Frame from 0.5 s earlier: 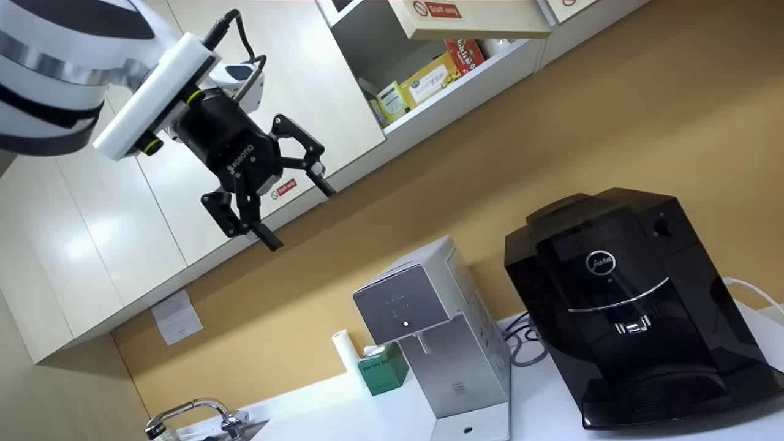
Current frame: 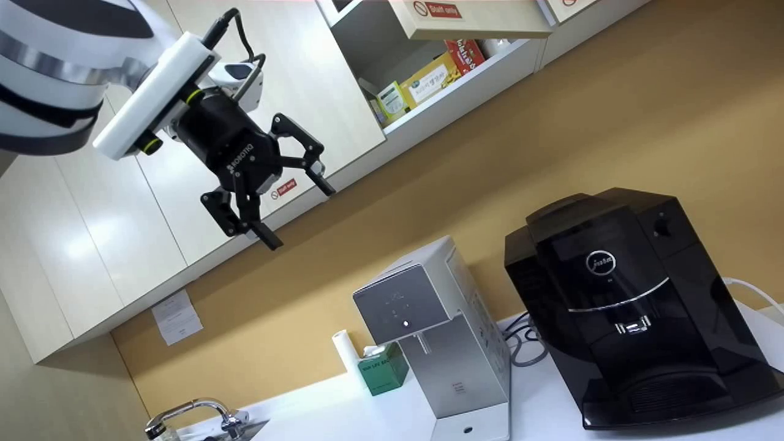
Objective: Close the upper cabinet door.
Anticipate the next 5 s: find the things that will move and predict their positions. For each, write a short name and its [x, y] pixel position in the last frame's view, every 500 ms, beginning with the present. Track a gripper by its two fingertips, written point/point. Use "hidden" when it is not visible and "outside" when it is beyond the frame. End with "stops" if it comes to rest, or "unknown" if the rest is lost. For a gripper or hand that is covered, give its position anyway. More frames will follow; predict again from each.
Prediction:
light wood cabinet door: [470, 18] [470, 18] [470, 18] [470, 18] [470, 18] [470, 18] [470, 18] [465, 21] [446, 27] [431, 34] [420, 40]
gripper: [331, 198]/[281, 246] [330, 185]/[285, 235] [306, 101]/[277, 157] [302, 20]/[282, 86] [325, 7]/[308, 68] outside/[352, 27] outside/[372, 5] outside [368, 0]/[367, 1] [368, 43]/[368, 43] [365, 64]/[365, 64]

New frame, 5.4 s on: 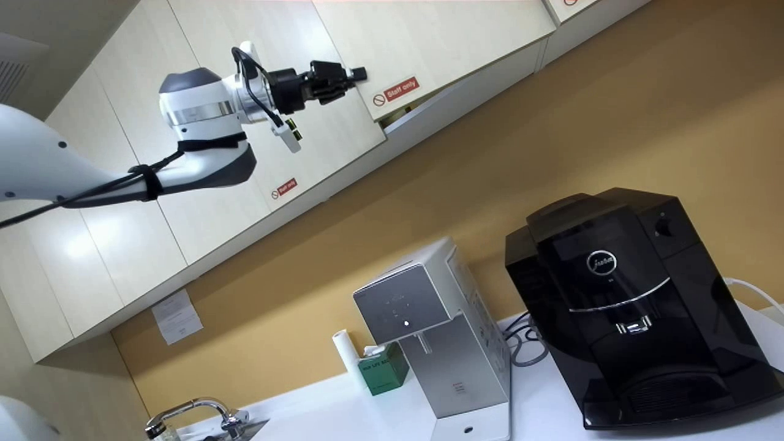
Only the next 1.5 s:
gripper: [366, 78]/[366, 78] [368, 86]/[368, 86] [374, 112]/[371, 117] [371, 123]/[361, 133]

